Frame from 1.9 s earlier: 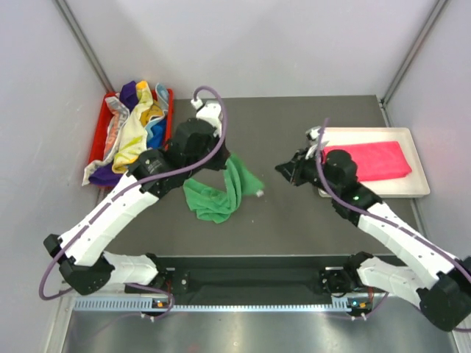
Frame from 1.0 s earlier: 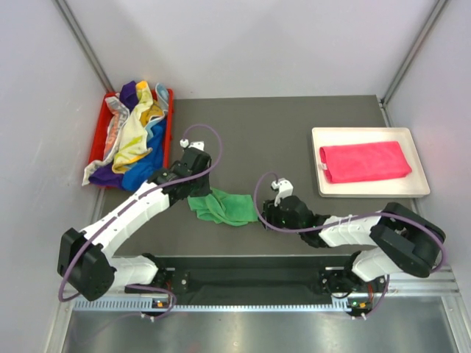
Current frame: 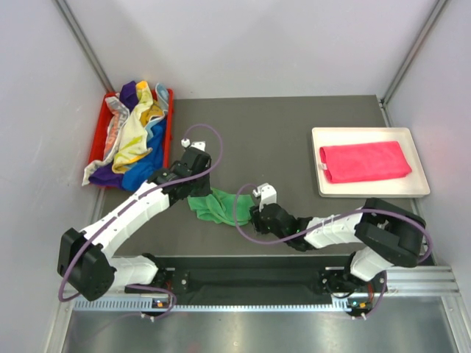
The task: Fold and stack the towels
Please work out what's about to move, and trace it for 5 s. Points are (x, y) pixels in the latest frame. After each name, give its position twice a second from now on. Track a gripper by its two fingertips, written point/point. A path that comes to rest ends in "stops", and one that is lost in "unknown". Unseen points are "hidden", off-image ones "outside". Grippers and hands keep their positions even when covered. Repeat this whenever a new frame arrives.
green towel: (222, 207) (221, 204) (223, 181) (245, 143) (258, 131) (264, 130) (246, 145) (245, 157) (234, 174) (251, 160) (239, 150)
robot's left gripper: (207, 190)/(207, 190) (208, 187)/(208, 187) (212, 149)/(212, 149) (200, 96)/(200, 96) (204, 81)/(204, 81) (203, 64)/(203, 64) (189, 78)/(189, 78) (176, 93)/(176, 93) (179, 99)/(179, 99) (201, 82)/(201, 82) (208, 84)/(208, 84)
robot's right gripper: (252, 219)/(261, 214) (259, 216)/(259, 216) (259, 168)/(259, 168) (280, 105)/(280, 105) (305, 84)/(305, 84) (339, 71)/(339, 71) (318, 102)/(318, 102) (319, 122)/(319, 122) (304, 124)/(304, 124) (287, 95)/(287, 95) (275, 99)/(275, 99)

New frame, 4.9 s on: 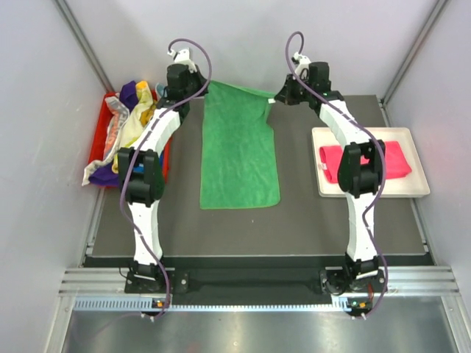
green towel: (238, 149) (240, 163) (240, 165) (240, 168) stops
robot's left gripper: (208, 82)/(208, 82) (209, 120)/(209, 120) (205, 124)/(205, 124) (202, 139)/(202, 139) (200, 160)/(200, 159) (194, 181)/(200, 178) (192, 183)/(200, 178) (192, 185)/(197, 181) (193, 186)/(199, 181) (196, 183)/(199, 180) (197, 181)/(197, 181)
robot's right gripper: (275, 98)/(275, 98) (276, 128)/(276, 128) (279, 131)/(279, 131) (279, 147)/(280, 147) (280, 167)/(283, 166) (277, 180)/(283, 179) (265, 177)/(270, 177) (261, 180)/(267, 181) stops

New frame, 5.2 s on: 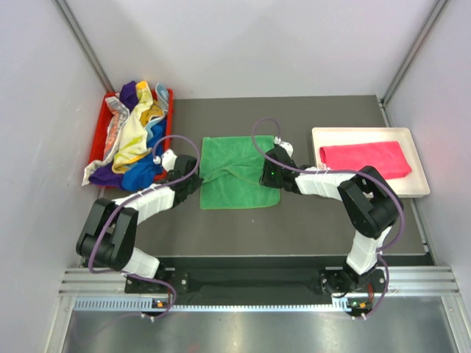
robot's left gripper: (198, 181)/(198, 181) (198, 180)/(198, 180) (199, 178)/(199, 178) (198, 177)/(198, 177) (199, 174)/(199, 174) (202, 174)/(202, 174) (201, 178)/(201, 178) (200, 182)/(200, 182) (199, 187)/(199, 187) (197, 188)/(197, 188) (200, 202)/(200, 202)
robot's right gripper: (260, 180)/(266, 181) (262, 179)/(266, 180) (259, 177)/(263, 178) (261, 179)/(263, 179) (264, 179)/(264, 179) (268, 171)/(268, 171) (279, 176)/(279, 176) (280, 181)/(280, 181) (281, 186)/(281, 186) (282, 186)/(282, 186) (281, 194)/(281, 194)

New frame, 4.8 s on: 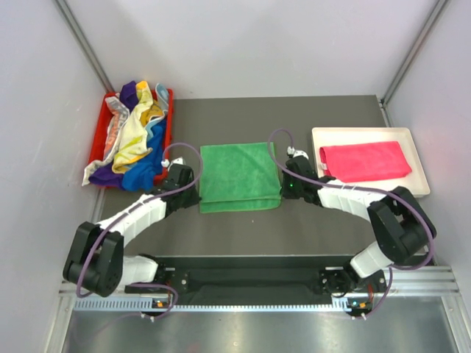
robot's left gripper: (199, 199)/(199, 199) (200, 205)/(200, 205) (197, 203)/(197, 203) (198, 210)/(198, 210) (192, 190)/(200, 187) (194, 149)/(203, 146) (195, 153)/(203, 149) (200, 155)/(206, 151) (203, 153)/(206, 151) (204, 151)/(204, 151) (200, 149)/(205, 146)
robot's right gripper: (281, 192)/(281, 192) (282, 196)/(282, 196) (281, 193)/(281, 193) (281, 203)/(281, 203) (280, 190)/(291, 190) (273, 149)/(283, 150) (267, 149)/(276, 151) (266, 150)/(274, 153) (267, 148)/(274, 151) (271, 148)/(272, 149) (272, 145)/(272, 145)

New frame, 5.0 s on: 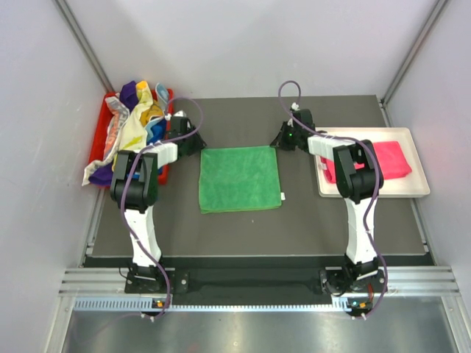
robot's right gripper: (272, 145)/(272, 145) (272, 146)/(272, 146) (275, 147)/(275, 147) (276, 145)/(276, 145) (276, 144)/(283, 145) (273, 149)/(281, 149) (272, 149)/(279, 149) (267, 150)/(274, 150) (269, 149)/(269, 149) (272, 150)/(272, 150) (277, 133)/(277, 133)

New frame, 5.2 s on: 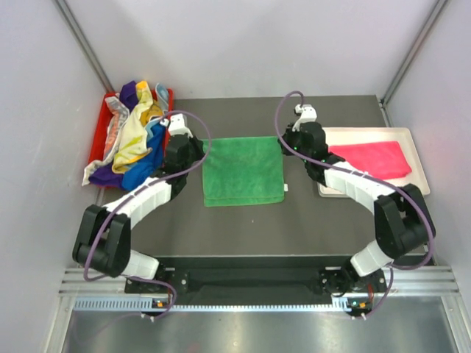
green towel: (244, 171) (243, 179) (242, 187) (242, 189) (244, 180) (244, 176) stops
robot's left gripper: (201, 142)/(201, 142) (199, 145)/(199, 145) (188, 161)/(188, 161) (198, 157)/(198, 157) (204, 140)/(206, 139) (197, 135)/(207, 132) (204, 179)/(212, 176) (203, 195)/(211, 192) (202, 196)/(209, 193) (202, 199)/(208, 196) (205, 199)/(205, 199)
robot's right gripper: (280, 139)/(280, 139) (286, 142)/(286, 142) (292, 156)/(292, 156) (284, 155)/(284, 155) (277, 139)/(280, 139) (281, 138)/(292, 139) (279, 182)/(287, 181) (280, 195)/(287, 195) (279, 195)/(286, 195) stops

